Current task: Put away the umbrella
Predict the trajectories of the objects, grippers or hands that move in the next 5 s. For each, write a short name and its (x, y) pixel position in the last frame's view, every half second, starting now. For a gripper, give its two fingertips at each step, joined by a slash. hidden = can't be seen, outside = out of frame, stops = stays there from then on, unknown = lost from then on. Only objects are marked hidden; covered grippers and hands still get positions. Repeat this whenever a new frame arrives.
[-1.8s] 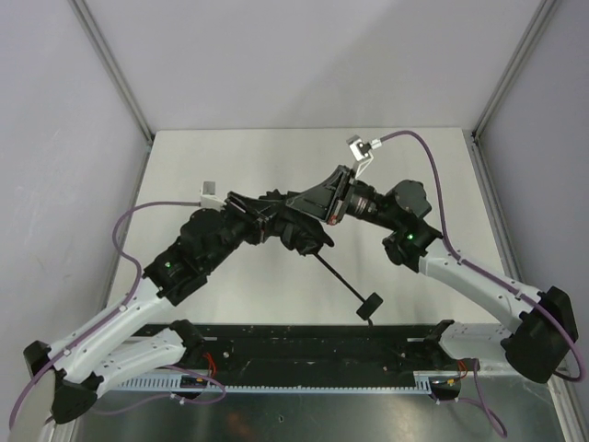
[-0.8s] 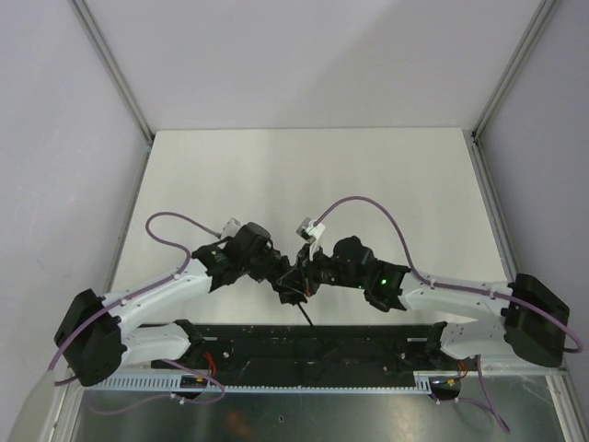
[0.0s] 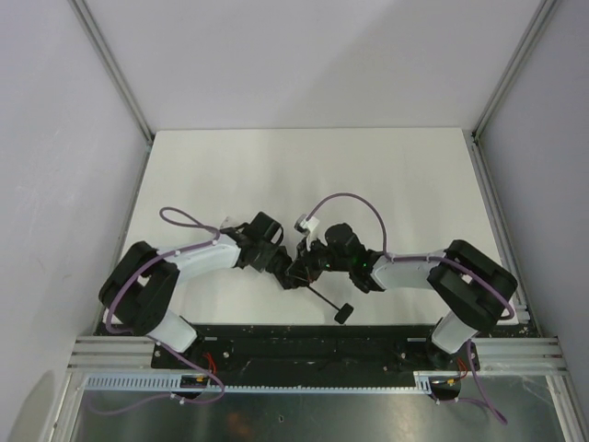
black folding umbrella: (294, 275) (291, 263) (286, 255) (290, 250) (292, 253) (289, 249) (292, 246) (294, 244) (296, 242) (300, 241) (303, 239)
robot's left gripper: (266, 261)/(272, 251) (262, 251)/(267, 241) (248, 260)/(260, 234) (250, 252)/(259, 231) (265, 242)/(276, 224) (272, 230)/(282, 217) (278, 221)/(279, 221) (272, 222)/(272, 222) (265, 231)/(278, 216) (269, 234)/(283, 212) (276, 228)/(295, 209)
robot's right gripper: (285, 272)/(285, 272) (286, 258)/(286, 258) (286, 251)/(286, 251) (292, 242)/(292, 242) (297, 247)/(297, 247) (298, 246)/(298, 246) (303, 242)/(303, 242) (306, 228)/(306, 228) (313, 226)/(313, 226) stops

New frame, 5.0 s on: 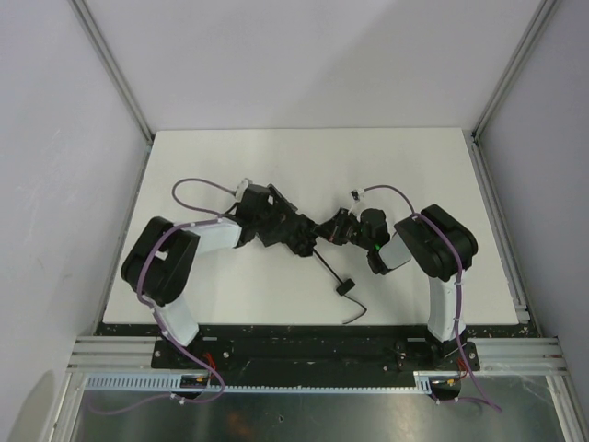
black folding umbrella: (303, 239) (303, 241) (303, 243) (302, 243) (299, 244) (297, 244) (289, 243) (280, 243) (285, 254) (290, 266) (292, 267)
robot's left gripper: (276, 227)/(295, 209) (288, 217)/(290, 216) (288, 217)/(292, 214) (286, 222)/(289, 219) (282, 221)/(286, 218) (281, 220)/(284, 218) (281, 220)/(284, 217) (270, 200)/(274, 198) (292, 200)/(296, 204) (293, 247)/(297, 250) (305, 250)/(306, 252)
robot's right gripper: (313, 228)/(313, 228) (314, 227)/(314, 227) (313, 215)/(313, 215) (294, 232)/(294, 232) (282, 237)/(282, 237) (274, 242)/(274, 242) (275, 257)/(280, 253) (318, 216)/(330, 209) (342, 235)/(358, 228) (330, 264)/(346, 255) (306, 264)/(321, 253)

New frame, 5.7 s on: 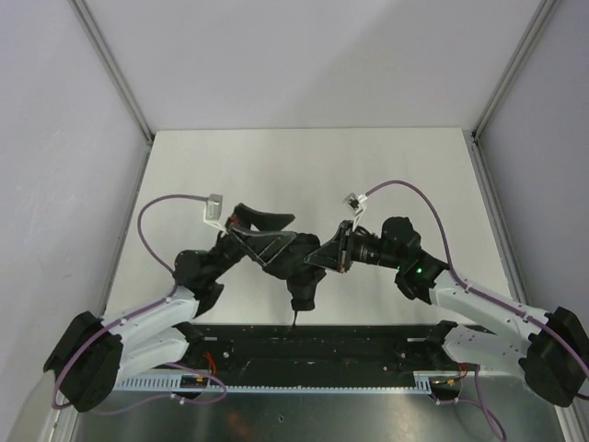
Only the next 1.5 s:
black folding umbrella: (295, 266) (342, 196) (373, 165) (379, 165)
robot's left gripper: (292, 215)/(293, 231) (251, 203)/(265, 209) (261, 213)/(274, 222) (255, 212)/(268, 222)
robot's right gripper: (306, 256)/(306, 256) (362, 187)/(362, 187) (386, 157)/(394, 170) (404, 173)/(429, 190)

